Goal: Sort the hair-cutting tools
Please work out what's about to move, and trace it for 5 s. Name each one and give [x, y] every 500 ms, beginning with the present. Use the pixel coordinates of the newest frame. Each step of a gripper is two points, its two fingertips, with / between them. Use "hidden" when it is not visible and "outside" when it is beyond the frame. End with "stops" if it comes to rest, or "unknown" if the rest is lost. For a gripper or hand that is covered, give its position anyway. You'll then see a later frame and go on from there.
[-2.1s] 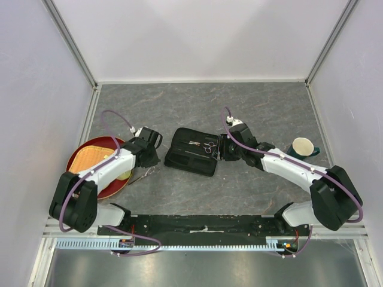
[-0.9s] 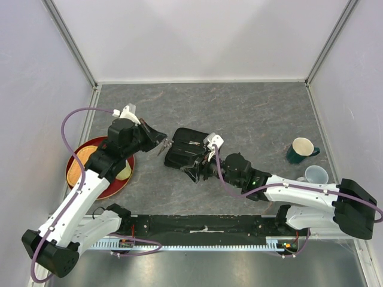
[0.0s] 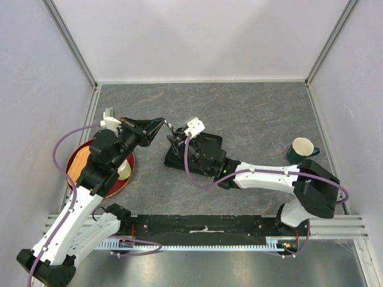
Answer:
silver hair scissors: [171, 128] [178, 125] [181, 138] [184, 150] [186, 159] [184, 158] [182, 158] [180, 157] [179, 155] [179, 151] [175, 138]
robot's left gripper: [163, 118]/[163, 118] [168, 132]/[172, 125] [173, 138]/[180, 145] [169, 146]/[177, 154] [177, 152]/[182, 159] [183, 154]/[184, 154] [181, 152]/[181, 152] [177, 146]/[177, 146] [176, 143]/[176, 143] [173, 139]/[173, 139] [167, 131]/[167, 131]
robot's right gripper: [168, 135]/[171, 133] [175, 138]/[175, 138] [185, 152]/[185, 152] [193, 173]/[193, 173] [194, 180]/[194, 180] [193, 180]/[193, 180] [191, 182]/[197, 167] [190, 177]/[196, 165] [190, 165]/[190, 165] [189, 164]/[203, 150] [217, 153]/[228, 152]

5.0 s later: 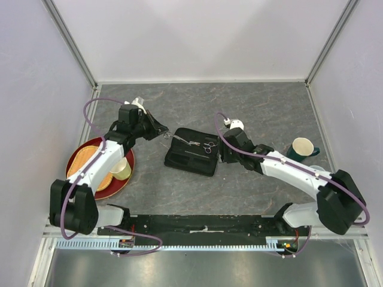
silver hair scissors: [174, 137] [174, 129] [175, 130] [173, 130] [171, 131] [170, 131] [172, 133] [173, 133] [173, 134] [171, 133] [170, 131]
robot's left gripper: [167, 129]/[167, 129] [165, 122]/[165, 122] [167, 124]/[167, 124] [165, 123]/[165, 123] [163, 124]/[163, 124] [160, 125]/[160, 125] [163, 127]/[163, 127] [165, 128]/[165, 128] [164, 129]/[164, 129] [161, 129]/[161, 129] [160, 125]/[160, 125]
robot's right gripper: [218, 155]/[229, 154] [220, 150]/[224, 151] [217, 150]/[222, 150] [218, 148]/[220, 148] stops

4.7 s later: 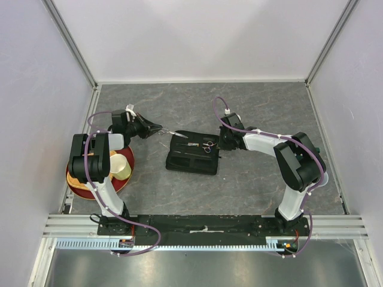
silver hair scissors: [171, 132] [170, 130] [171, 132] [173, 134] [176, 134] [176, 134] [176, 134] [177, 134] [180, 134] stops
robot's left gripper: [161, 127]/[161, 127] [160, 126]/[160, 126] [161, 127]/[161, 127] [165, 129]/[165, 129] [170, 129]/[170, 129] [172, 136]/[175, 129] [165, 135]/[173, 128] [163, 136]/[168, 133] [168, 136]/[168, 135] [167, 137]/[168, 136] [171, 137]/[171, 137]

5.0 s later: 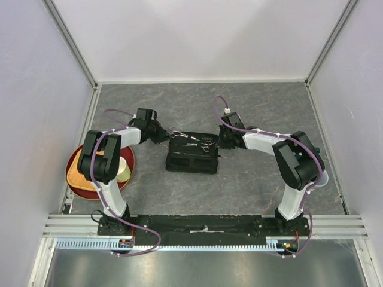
silver hair scissors: [183, 135] [183, 135] [184, 135] [186, 137] [187, 138] [187, 139] [186, 139] [187, 140] [191, 142] [197, 144] [197, 144]
silver thinning scissors: [200, 145] [200, 145] [200, 145] [200, 145] [198, 145] [197, 146] [197, 146] [197, 148] [198, 153] [200, 158] [200, 158]
robot's left gripper: [171, 137]/[171, 137] [172, 138]/[172, 138] [175, 139]/[175, 139] [182, 142]/[182, 142] [180, 144]/[184, 140] [169, 138]/[181, 129] [167, 147]/[176, 143] [181, 182]/[187, 182] [172, 184]/[179, 183] [169, 170]/[183, 169] [185, 158]/[202, 158]
robot's right gripper: [217, 147]/[217, 147] [217, 147]/[217, 147] [217, 147]/[217, 147] [216, 146]/[216, 146] [215, 145]/[215, 145] [215, 143]/[221, 144] [209, 130]/[211, 130] [207, 131]/[208, 131] [215, 150]/[216, 150] [218, 156]/[218, 156] [216, 166]/[217, 166]

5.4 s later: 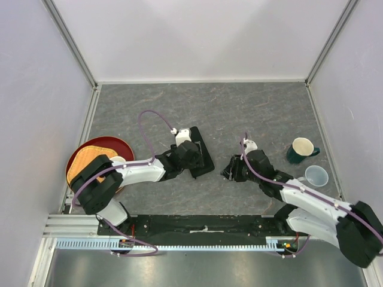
black zippered case: [196, 152] [196, 152] [196, 152] [196, 152] [195, 151] [196, 149] [198, 148] [199, 147] [199, 147] [195, 139] [191, 131]
robot's left gripper: [187, 159]/[202, 158] [187, 160]/[197, 156] [187, 160]/[196, 156] [186, 161]/[198, 155] [185, 162]/[198, 156] [195, 159]/[200, 157] [197, 156]/[202, 154] [197, 156]/[202, 154] [198, 156]/[202, 154] [193, 143]/[197, 141] [189, 142]/[192, 141]
robot's right gripper: [221, 173]/[228, 173] [206, 187]/[212, 184] [192, 179]/[196, 178] [195, 177]/[195, 177] [194, 175]/[194, 175] [192, 175]/[192, 175] [196, 175]/[196, 175] [202, 178]/[202, 178] [208, 178]/[208, 178] [211, 164]/[211, 164] [212, 157]/[212, 157]

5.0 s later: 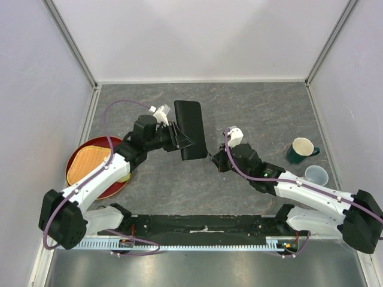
black zippered case: [191, 130] [190, 137] [188, 143] [189, 148] [191, 153] [194, 158] [201, 164] [199, 165] [208, 144] [212, 143] [206, 148]
robot's left gripper: [189, 142]/[192, 142] [186, 148]/[189, 149] [187, 156]/[189, 157] [186, 169]/[187, 170] [184, 170]/[186, 172] [189, 174]/[191, 176] [195, 180]/[197, 182] [190, 181]/[193, 183] [202, 158]/[206, 158] [210, 153]/[218, 152] [185, 148]/[202, 146]
robot's right gripper: [212, 157]/[212, 157] [213, 153]/[213, 153] [211, 151]/[211, 151] [208, 131]/[208, 131] [205, 120]/[205, 120] [210, 121]/[210, 121] [202, 128]/[202, 128] [212, 120]/[223, 104] [231, 112]/[255, 107] [234, 126]/[256, 125] [234, 130]/[256, 128]

